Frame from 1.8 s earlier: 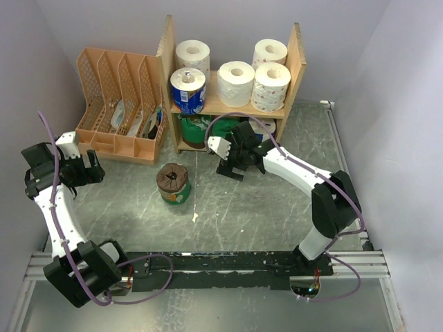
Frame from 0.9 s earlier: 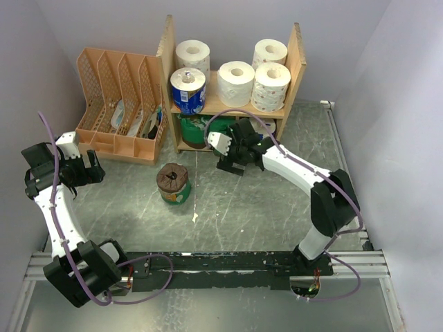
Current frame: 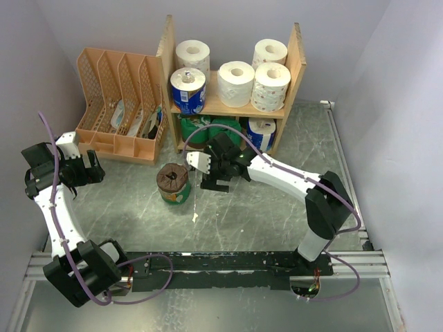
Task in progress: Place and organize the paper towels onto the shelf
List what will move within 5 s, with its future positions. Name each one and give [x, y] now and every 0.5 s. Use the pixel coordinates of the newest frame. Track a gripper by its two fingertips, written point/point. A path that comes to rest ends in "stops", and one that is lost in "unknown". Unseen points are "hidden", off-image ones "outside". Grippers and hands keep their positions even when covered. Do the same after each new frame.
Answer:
robot's left gripper: [81, 175]/[104, 172] [81, 175]/[104, 172] [81, 176]/[104, 172] [80, 176]/[103, 173] [77, 171]/[101, 169] [70, 161]/[91, 157] [99, 146]/[118, 150] [166, 148]/[176, 165] [182, 174]/[192, 193] [169, 169]/[182, 189] [169, 176]/[181, 195]
robot's right gripper: [216, 186]/[218, 161] [218, 173]/[223, 150] [223, 170]/[229, 147] [229, 177]/[235, 153] [260, 180]/[279, 163] [297, 163]/[324, 157] [308, 166]/[336, 164] [306, 169]/[332, 167] stops

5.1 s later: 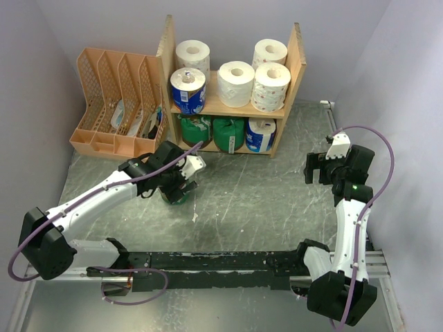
brown-topped green-wrapped paper roll: [174, 183] [174, 183] [174, 183] [174, 183] [174, 181] [175, 177] [185, 165] [195, 156] [197, 154] [196, 151] [196, 143]
robot's left gripper: [169, 175]/[181, 195] [172, 178]/[182, 196] [175, 178]/[184, 192] [177, 181]/[182, 190] [179, 185]/[179, 185] [180, 179]/[180, 180] [187, 170]/[187, 170] [198, 160]/[198, 160] [200, 156]/[200, 156] [198, 151]/[198, 151] [200, 141]/[200, 141]

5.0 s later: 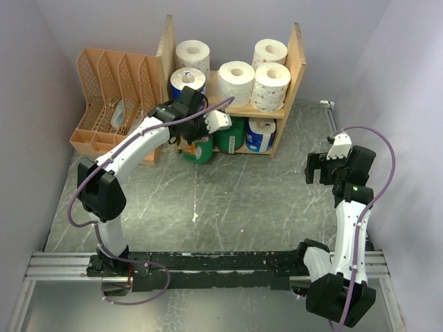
brown-topped green-wrapped paper roll: [196, 142] [194, 135] [194, 137] [193, 141] [191, 141] [191, 139] [195, 145] [194, 140] [191, 133] stops
robot's left gripper: [200, 137]/[200, 137] [197, 124]/[197, 124] [198, 127]/[198, 127] [198, 139]/[198, 139] [195, 137]/[195, 137] [194, 125]/[194, 125] [199, 137]/[199, 137] [197, 130]/[197, 130] [196, 119]/[196, 119] [195, 128]/[195, 128] [195, 127]/[198, 136]

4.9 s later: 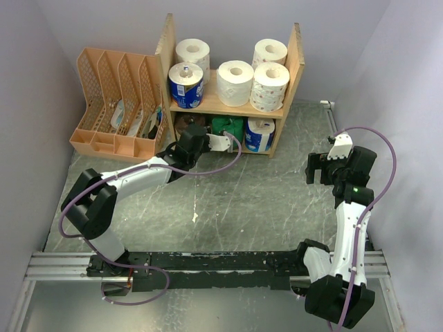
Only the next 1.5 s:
robot's left gripper: [195, 128]/[197, 135] [195, 116]/[202, 133] [199, 122]/[206, 143] [176, 71]/[198, 101]

